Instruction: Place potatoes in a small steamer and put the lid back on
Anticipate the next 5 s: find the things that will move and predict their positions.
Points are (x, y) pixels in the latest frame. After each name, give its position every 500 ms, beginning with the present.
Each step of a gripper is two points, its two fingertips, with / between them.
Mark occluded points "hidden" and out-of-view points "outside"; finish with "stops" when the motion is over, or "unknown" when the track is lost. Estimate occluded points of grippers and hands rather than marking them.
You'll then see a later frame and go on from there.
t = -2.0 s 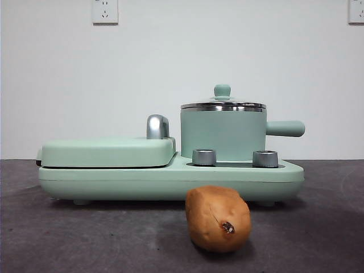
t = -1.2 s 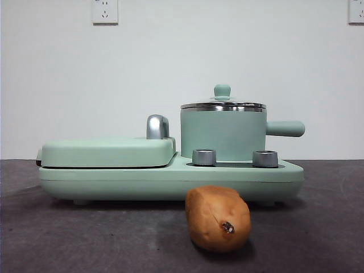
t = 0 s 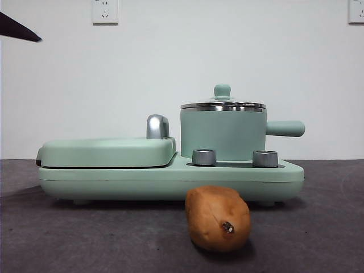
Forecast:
glass lid with green knob: (223, 101) (223, 101) (223, 101) (223, 101) (224, 101) (223, 94) (203, 53) (173, 9) hidden hidden (112, 0)
left gripper: (42, 40)/(60, 0) (104, 48)/(131, 5) (170, 61)/(204, 35) (207, 87)/(241, 74) (217, 96)/(240, 90) (217, 87)/(233, 85) (214, 71)/(231, 68) outside outside outside outside
right gripper: outside outside outside outside outside outside outside (275, 33)/(321, 77) (215, 129)/(278, 158) (194, 209)/(262, 217) (194, 228)/(252, 218)

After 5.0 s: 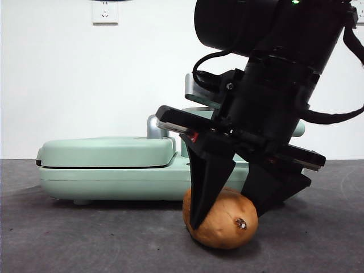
glass lid with green knob: (112, 0) hidden hidden hidden hidden (131, 9) (173, 39) (201, 69) (218, 83) (225, 94) (224, 99)
orange-brown potato: (220, 218) (198, 121) (225, 69) (226, 112) (226, 115) hidden hidden hidden hidden hidden hidden
left gripper: outside outside outside outside outside outside (162, 27)/(183, 23) (192, 60)/(210, 55) (209, 75)/(227, 72) (217, 87)/(234, 84) (216, 93)/(233, 91)
right gripper: (194, 229)/(251, 218) (176, 129)/(222, 121) (212, 75)/(243, 69) (214, 116)/(239, 112) (218, 104)/(247, 105) (260, 61)/(298, 68) (320, 22)/(363, 27) outside outside outside outside

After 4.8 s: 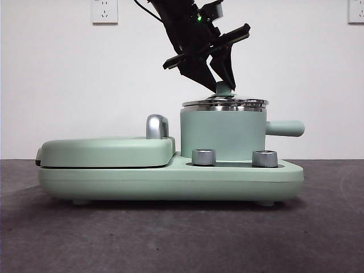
left gripper: (217, 93)/(234, 90) (215, 94)/(232, 92) (215, 96)/(232, 93) (214, 94)/(231, 91) (186, 50)/(213, 38) (132, 16)/(165, 0) (20, 12)/(48, 0) outside outside outside outside

